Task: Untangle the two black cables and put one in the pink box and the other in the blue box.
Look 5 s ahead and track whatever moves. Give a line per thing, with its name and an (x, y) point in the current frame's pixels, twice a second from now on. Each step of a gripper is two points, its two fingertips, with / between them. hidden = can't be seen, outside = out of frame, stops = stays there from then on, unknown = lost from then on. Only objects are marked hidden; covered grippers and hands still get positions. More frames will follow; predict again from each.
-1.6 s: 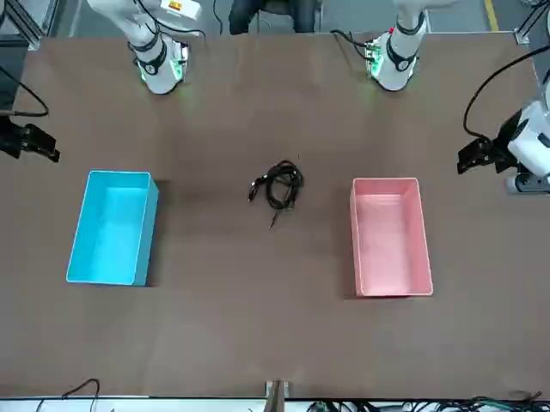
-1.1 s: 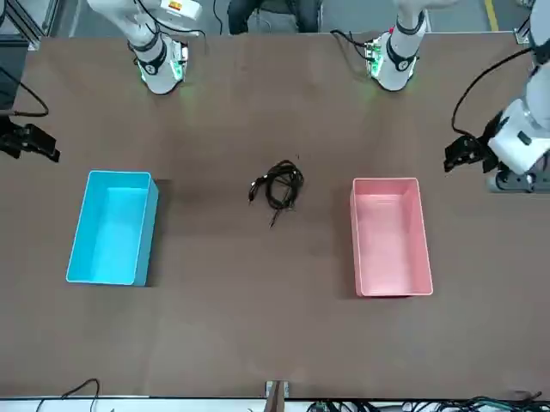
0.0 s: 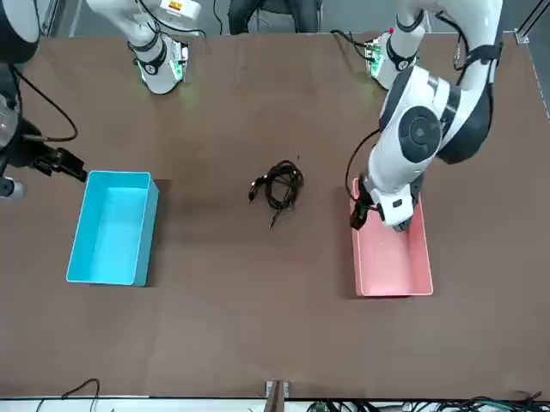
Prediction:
coiled black cable: (283, 188) (283, 188) (283, 188) (283, 188) (283, 188) (283, 188) (283, 188) (285, 193) (289, 201) (282, 197) (268, 183)
thin folded black cable: (274, 178) (274, 178) (274, 178) (274, 178) (274, 178) (274, 178) (274, 178) (276, 183) (279, 189) (271, 183) (257, 167)
left gripper: (84, 182)/(87, 173) (109, 194)/(112, 185) (129, 204)/(133, 195) (143, 208)/(146, 200) (151, 211)/(154, 202) (155, 213)/(158, 204) (155, 213)/(158, 204) (155, 213)/(159, 205) (162, 211)/(166, 203) (177, 207)/(181, 199) (195, 202)/(201, 195)
right gripper: (357, 230)/(352, 225) (327, 234)/(321, 232) (304, 235)/(297, 235) (291, 229)/(284, 229) (288, 222)/(281, 222) (289, 219)/(282, 219) (288, 218)/(281, 218) (293, 224)/(288, 224) (303, 232)/(298, 232) (298, 227)/(292, 227) (283, 212)/(277, 212)

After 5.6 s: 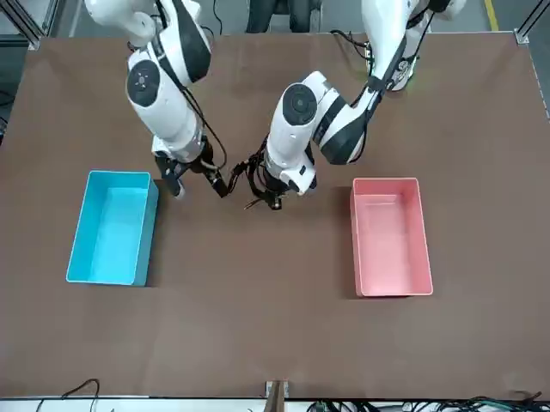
coiled black cable: (265, 180) (262, 179) (262, 179) (263, 181) (272, 186) (281, 191) (290, 196) (345, 214) (388, 221) (391, 239) (392, 243)
thin folded black cable: (253, 164) (251, 163) (251, 163) (251, 163) (230, 161) (210, 158) (189, 155) (109, 160) (73, 185) (90, 205) (97, 218)
left gripper: (222, 197)/(229, 191) (238, 197)/(246, 191) (238, 197)/(246, 191) (235, 191)/(241, 185) (211, 190)/(217, 184) (188, 189)/(194, 183) (165, 189)/(170, 182) (88, 197)/(92, 190) (57, 220)/(59, 214) (75, 239)/(77, 233) (85, 246)/(88, 238)
right gripper: (279, 209)/(273, 209) (278, 208)/(272, 208) (278, 209)/(272, 209) (280, 211)/(274, 211) (289, 218)/(283, 218) (298, 225)/(292, 225) (307, 233)/(301, 233) (362, 260)/(356, 260) (405, 267)/(399, 266) (412, 269)/(406, 268) (420, 246)/(414, 242)

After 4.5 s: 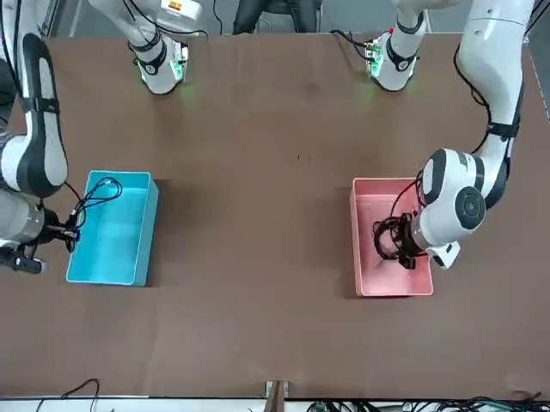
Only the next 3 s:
coiled black cable: (391, 239) (392, 243) (393, 247) stops
thin folded black cable: (90, 205) (97, 218) (104, 231) (111, 245) stops
left gripper: (75, 239)/(77, 233) (85, 246)/(88, 238) (96, 253)/(98, 243) (107, 259)/(108, 249) (85, 229)/(87, 218) (69, 194)/(71, 185) (64, 178)/(66, 168)
right gripper: (412, 269)/(406, 268) (420, 246)/(414, 242) (427, 224)/(423, 216) (435, 202)/(431, 191) (440, 174)/(437, 162) (445, 166)/(443, 154) (446, 166)/(444, 154)

